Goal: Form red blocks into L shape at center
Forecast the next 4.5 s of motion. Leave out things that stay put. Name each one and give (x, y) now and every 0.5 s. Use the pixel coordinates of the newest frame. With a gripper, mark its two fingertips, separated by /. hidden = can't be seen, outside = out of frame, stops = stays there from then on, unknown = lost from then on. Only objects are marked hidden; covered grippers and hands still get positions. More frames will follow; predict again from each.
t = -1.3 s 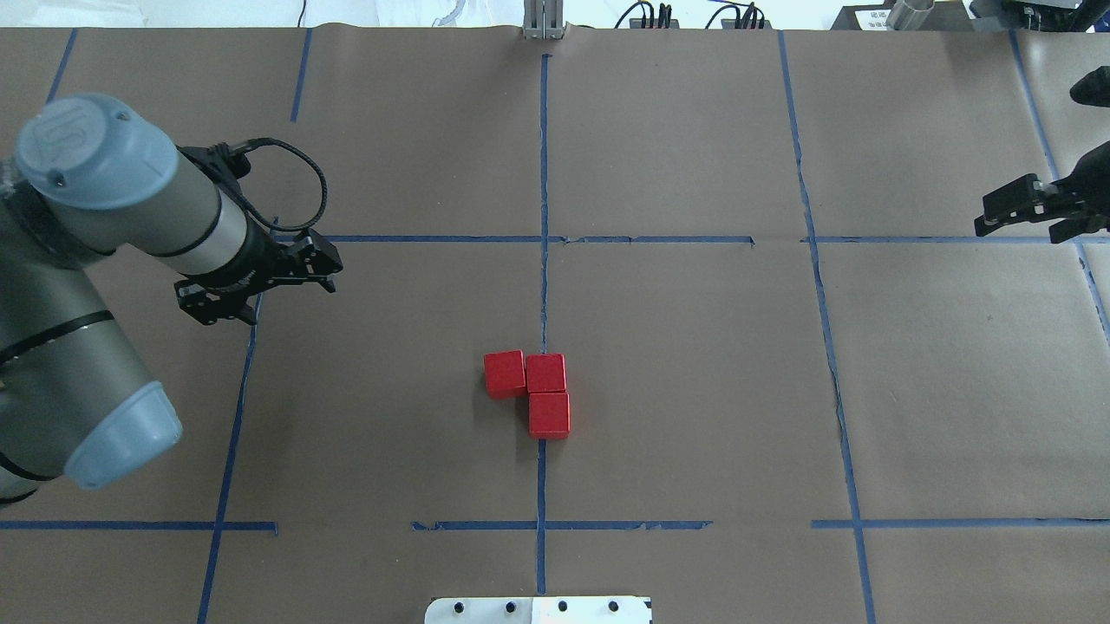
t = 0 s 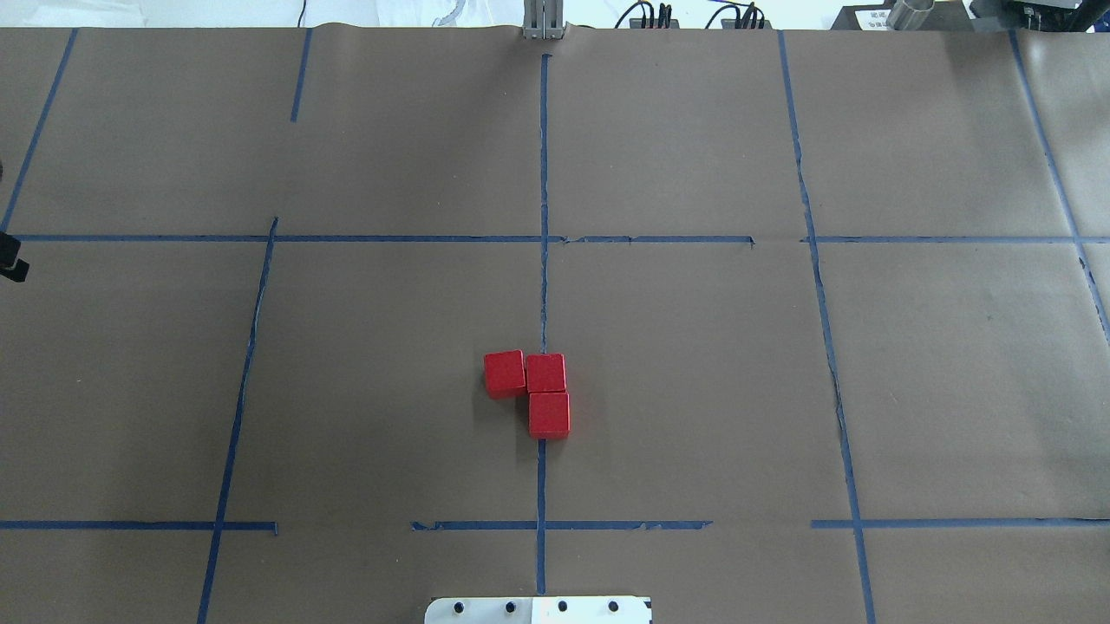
robot's left gripper: outside/(15, 278) outside outside outside outside outside outside outside outside outside

